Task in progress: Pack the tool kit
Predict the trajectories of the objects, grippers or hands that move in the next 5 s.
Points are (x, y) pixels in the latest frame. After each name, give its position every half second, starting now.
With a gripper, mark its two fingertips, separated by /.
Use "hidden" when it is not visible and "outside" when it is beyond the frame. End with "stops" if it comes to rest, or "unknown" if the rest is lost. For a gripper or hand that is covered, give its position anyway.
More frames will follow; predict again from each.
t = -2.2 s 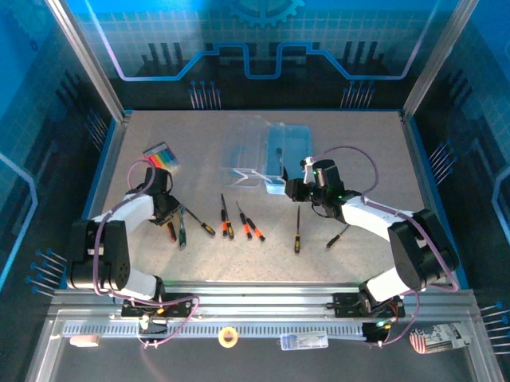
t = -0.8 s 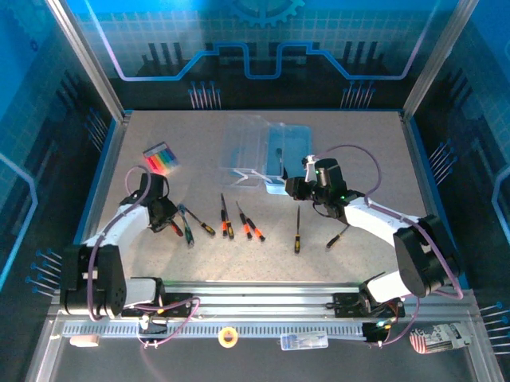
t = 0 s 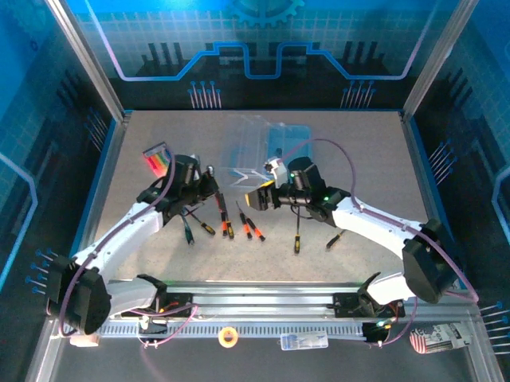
ratchet wrench with red and black handle: (216, 189) (235, 185) (234, 191) (232, 193) (232, 196) (258, 173) (288, 153) (290, 160) (289, 162) stops
robot's left gripper: (214, 185)/(214, 184) (233, 180)/(233, 180) (231, 188)/(231, 188) (230, 189)/(230, 188) (211, 185)/(229, 174) (182, 192)/(202, 177) (180, 202)/(201, 187) stops
robot's right gripper: (248, 196)/(261, 189) (232, 208)/(243, 201) (231, 204)/(237, 201) (232, 203)/(234, 202) (232, 205)/(234, 205) (252, 189)/(255, 188) (291, 153)/(294, 153) (290, 167)/(293, 168) (290, 167)/(293, 167) (288, 165)/(292, 165) (285, 164)/(292, 165)

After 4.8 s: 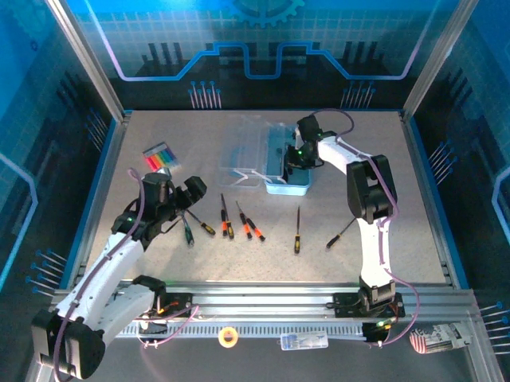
ratchet wrench with green and black handle: (186, 225) (186, 225) (186, 225) (186, 225) (186, 225) (187, 225) (187, 225) (183, 222) (202, 209) (224, 198) (237, 198)
robot's left gripper: (180, 200)/(201, 185) (179, 202)/(201, 187) (179, 210)/(200, 196) (177, 219)/(188, 210) (180, 219)/(187, 214) (182, 220)/(187, 217) (183, 219)/(184, 218) (181, 217)/(182, 217) (186, 195)/(187, 194) (226, 189)/(227, 188) (239, 186)/(240, 185)
robot's right gripper: (286, 165)/(291, 166) (287, 157)/(294, 158) (297, 160)/(304, 161) (290, 188)/(296, 188) (290, 186)/(296, 187) (290, 186)/(296, 186) (290, 185)/(296, 186) (290, 185)/(296, 185) (283, 187)/(291, 188) (256, 201)/(265, 197) (245, 210)/(254, 206)

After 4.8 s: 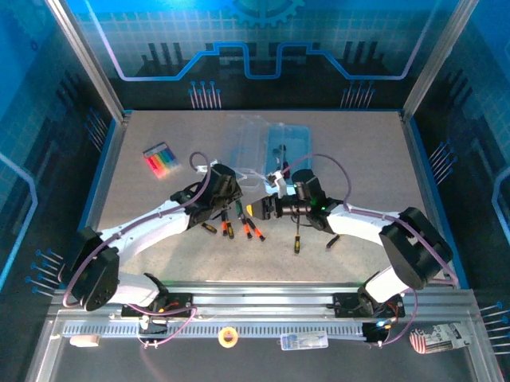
ratchet wrench with green and black handle: (236, 197) (239, 198) (242, 198) (247, 192) (253, 185) (278, 159) (289, 152) (291, 159) stops
robot's left gripper: (234, 187)/(235, 187) (244, 187)/(245, 186) (246, 186)/(247, 186) (231, 183)/(250, 173) (186, 191)/(208, 177) (181, 205)/(203, 191) (178, 206)/(200, 192) (177, 208)/(200, 193) (174, 208)/(196, 193) (173, 210)/(195, 194) (175, 214)/(198, 199)
robot's right gripper: (248, 208)/(257, 204) (245, 212)/(252, 209) (248, 209)/(250, 208) (248, 208)/(251, 208) (253, 200)/(256, 199) (283, 155)/(287, 155) (291, 165)/(295, 165) (289, 167)/(293, 167) (288, 163)/(295, 165) (290, 148)/(299, 151) (303, 168)/(313, 170)

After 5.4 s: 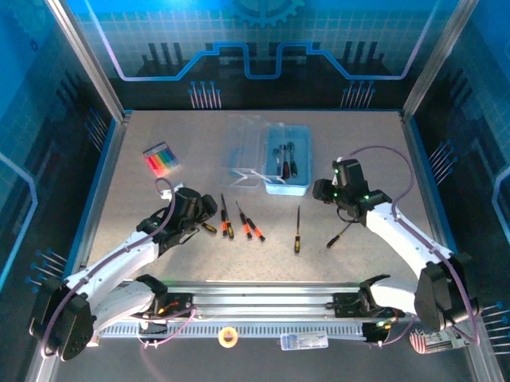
black and yellow screwdriver: (342, 232) (342, 232) (342, 232) (340, 231) (338, 228) (307, 174) (270, 143) (261, 146) (260, 150) stops
robot's left gripper: (192, 214)/(210, 203) (231, 207)/(250, 203) (231, 203)/(251, 200) (230, 201)/(249, 198) (225, 199)/(245, 196) (207, 204)/(231, 196) (195, 207)/(216, 198) (196, 210)/(218, 200) (196, 209)/(219, 200) (197, 211)/(220, 201) (200, 212)/(222, 202)
robot's right gripper: (318, 188)/(330, 190) (332, 215)/(346, 220) (333, 233)/(347, 238) (332, 236)/(339, 239) (334, 234)/(336, 235) (306, 182)/(308, 182) (267, 151)/(267, 152) (260, 153)/(261, 153) (258, 155)/(262, 158) (259, 154)/(263, 157) (271, 149)/(276, 152)

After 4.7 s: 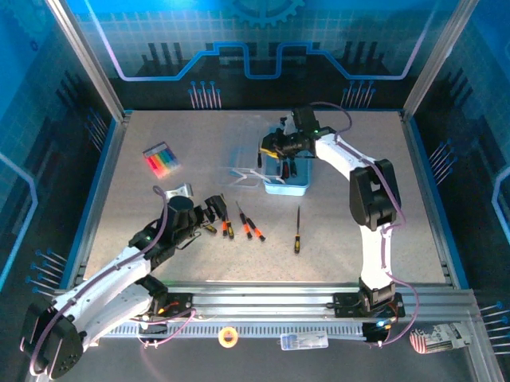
black and yellow screwdriver: (297, 231) (297, 231) (297, 231) (297, 231) (297, 231) (296, 231) (288, 231) (278, 229) (262, 215) (257, 190) (273, 148)
robot's left gripper: (198, 211)/(220, 201) (205, 211)/(227, 201) (224, 210)/(245, 205) (239, 213)/(260, 209) (239, 213)/(260, 210) (238, 213)/(259, 210) (232, 209)/(256, 206) (206, 203)/(233, 197) (189, 209)/(216, 200) (182, 215)/(208, 205) (183, 213)/(209, 203)
robot's right gripper: (261, 148)/(265, 152) (283, 159)/(289, 162) (299, 216)/(309, 216) (296, 238)/(307, 237) (293, 242)/(303, 241) (296, 241)/(299, 241) (292, 240)/(295, 240) (279, 241)/(282, 241) (266, 228)/(269, 228) (263, 205)/(266, 204) (273, 161)/(275, 161)

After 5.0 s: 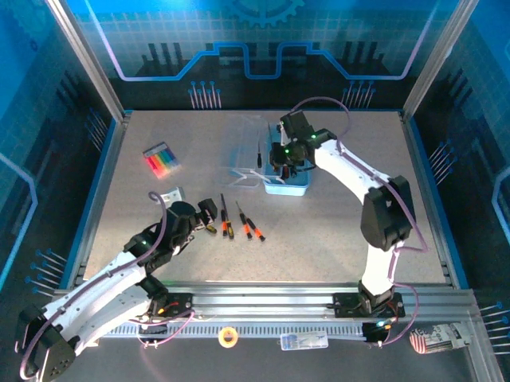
black and yellow screwdriver: (273, 148) (267, 146) (263, 147) (261, 152) stops
robot's left gripper: (183, 213)/(209, 203) (185, 215)/(210, 205) (186, 213)/(212, 203) (187, 212)/(212, 202) (187, 212)/(212, 202) (183, 219)/(208, 206) (172, 220)/(193, 202) stops
robot's right gripper: (273, 161)/(275, 161) (266, 157)/(268, 158) (261, 156)/(265, 157) (259, 158)/(266, 160) (261, 151)/(267, 154) (270, 157)/(277, 158) (248, 199)/(256, 196) (228, 223)/(238, 218) (229, 230)/(238, 225) (229, 233)/(238, 228) (235, 228)/(240, 226)

